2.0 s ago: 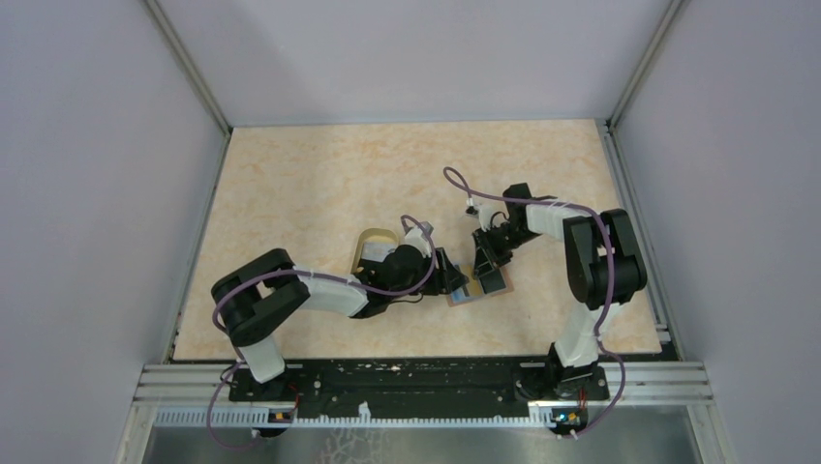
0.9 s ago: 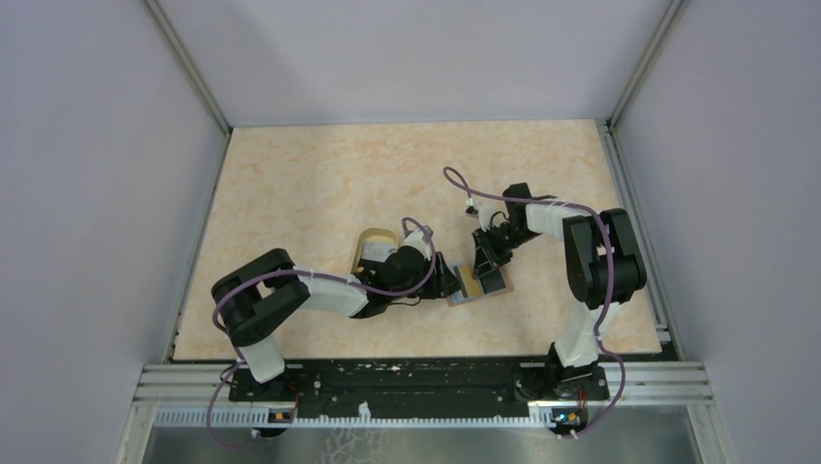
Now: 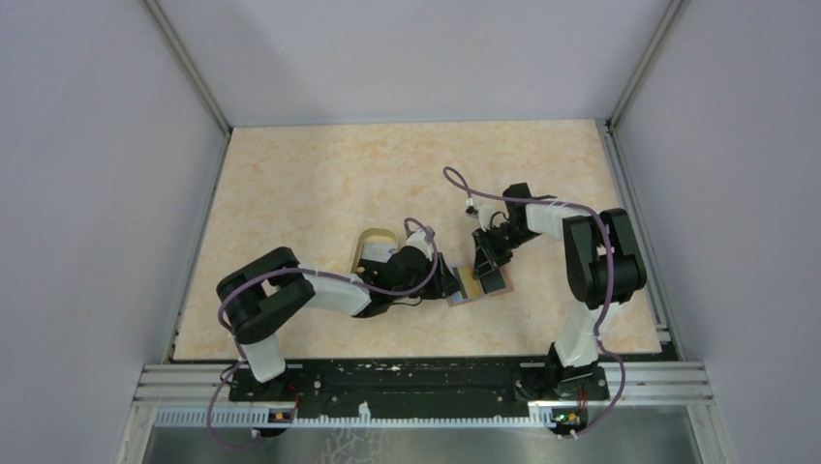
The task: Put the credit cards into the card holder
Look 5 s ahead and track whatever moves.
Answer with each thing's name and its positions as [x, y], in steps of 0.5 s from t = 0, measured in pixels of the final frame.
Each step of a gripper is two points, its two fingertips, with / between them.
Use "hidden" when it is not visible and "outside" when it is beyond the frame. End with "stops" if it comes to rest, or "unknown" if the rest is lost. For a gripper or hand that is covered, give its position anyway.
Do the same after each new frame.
robot's left gripper: [453, 286]/[462, 286] [452, 286]/[463, 286] [452, 286]/[464, 285] [455, 283]/[467, 282] [458, 280]/[470, 280] [461, 279]/[474, 278] [464, 283]/[477, 283] [472, 277]/[484, 277] stops
robot's right gripper: [472, 277]/[474, 276] [472, 277]/[474, 276] [472, 277]/[474, 277] [472, 277]/[474, 277] [472, 277]/[474, 276] [473, 276]/[475, 275] [475, 269]/[477, 269] [481, 261]/[483, 260] [489, 264]/[491, 263] [481, 270]/[483, 269] [481, 270]/[482, 270]

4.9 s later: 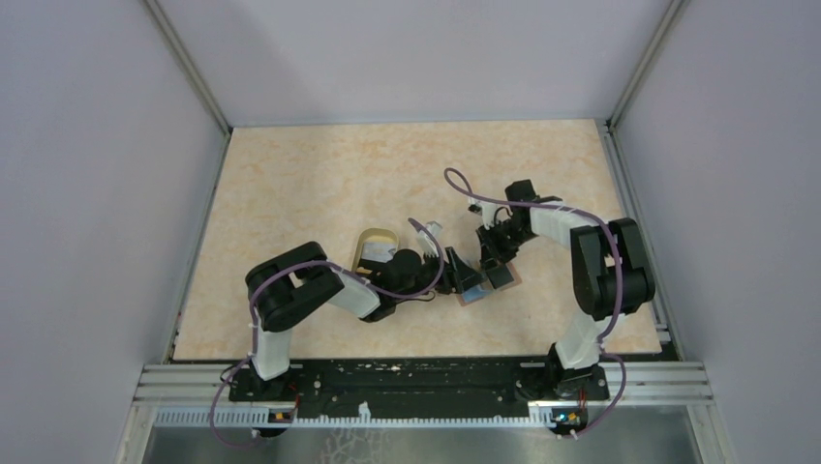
robot's left gripper: [473, 276]/[486, 277] [483, 267]/[497, 268] [487, 267]/[503, 268] [491, 269]/[504, 269] [464, 246]/[479, 253] [382, 259]/[409, 266] [335, 264]/[356, 259] [343, 276]/[354, 272] [348, 282]/[353, 280] stops
robot's right gripper: [480, 271]/[481, 270] [484, 268]/[486, 267] [495, 249]/[497, 248] [505, 241]/[507, 240] [498, 263]/[500, 262] [479, 256]/[485, 244] [392, 272]/[389, 250] [369, 274]/[373, 264] [366, 285]/[371, 274] stops

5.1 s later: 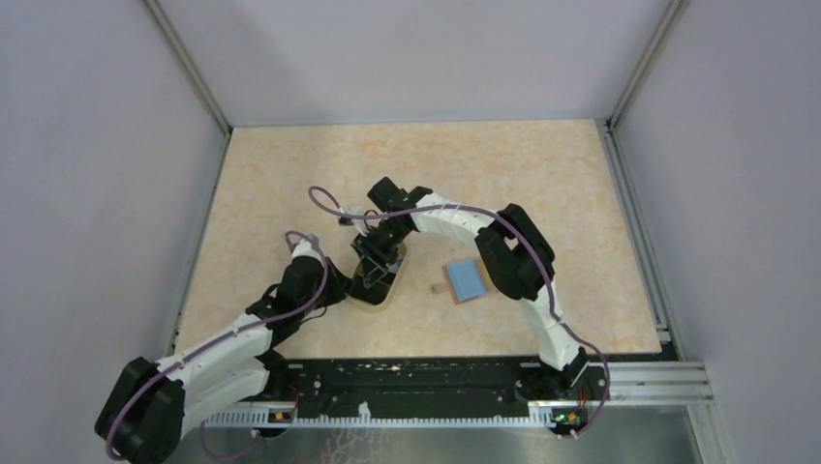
silver credit card: [384, 263] [384, 264] [384, 264] [382, 268] [381, 273] [381, 274] [380, 276] [379, 280] [378, 279] [378, 273] [382, 264]
robot's right gripper: [365, 287]/[369, 280] [368, 286]/[372, 280] [365, 295]/[371, 281] [366, 294]/[369, 286] [363, 298]/[366, 291] [365, 303]/[369, 294] [365, 308]/[369, 302] [367, 302]/[371, 297] [371, 294]/[374, 291] [376, 281]/[376, 281] [377, 259]/[377, 258]

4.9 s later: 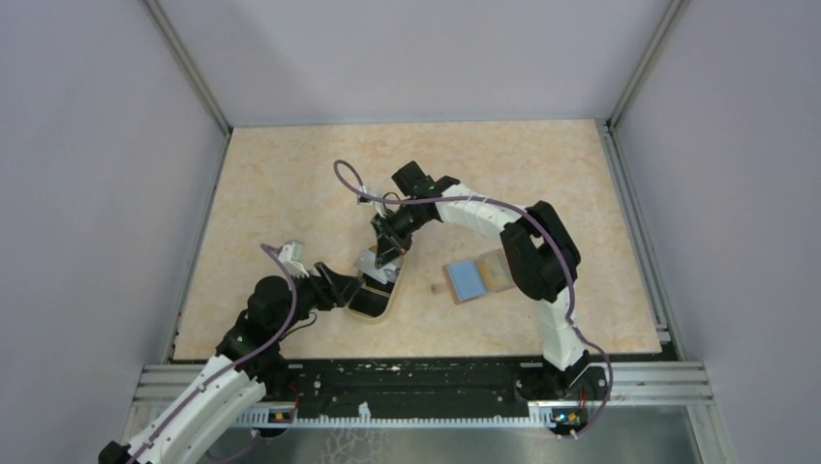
silver credit card: [378, 267] [391, 258] [395, 270] [394, 277] [397, 278] [401, 282] [409, 291] [412, 295] [424, 292] [449, 283] [468, 274]
robot's left gripper: [346, 281]/[363, 280] [360, 269]/[369, 288] [371, 269]/[378, 286] [387, 280]/[388, 281] [389, 280]/[389, 280] [404, 286]/[404, 286] [401, 285]/[402, 297] [409, 289]/[410, 294] [409, 295]/[409, 295] [431, 290]/[431, 290] [461, 272]/[461, 272]
robot's right gripper: [376, 265]/[376, 265] [394, 256]/[394, 256] [403, 273]/[403, 272] [396, 279]/[395, 278] [407, 288]/[406, 283] [417, 294]/[416, 291] [420, 298]/[420, 297] [422, 305]/[422, 305] [426, 305]/[424, 298] [497, 246]/[501, 242] [501, 270]/[503, 268]

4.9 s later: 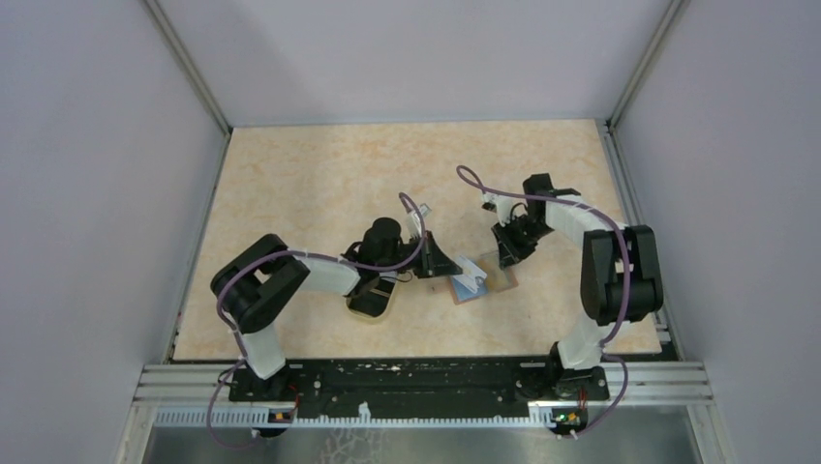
silver credit card: [468, 273] [470, 277] [471, 278] [474, 278] [477, 278] [476, 278] [478, 279] [483, 281] hidden hidden hidden
robot's right gripper: [501, 266]/[503, 265] [502, 271]/[504, 269] [502, 271]/[504, 269] [502, 271]/[504, 269] [501, 270]/[503, 268] [496, 260]/[499, 257] [485, 260]/[487, 256] [476, 273]/[477, 268] [461, 285]/[461, 282] stops

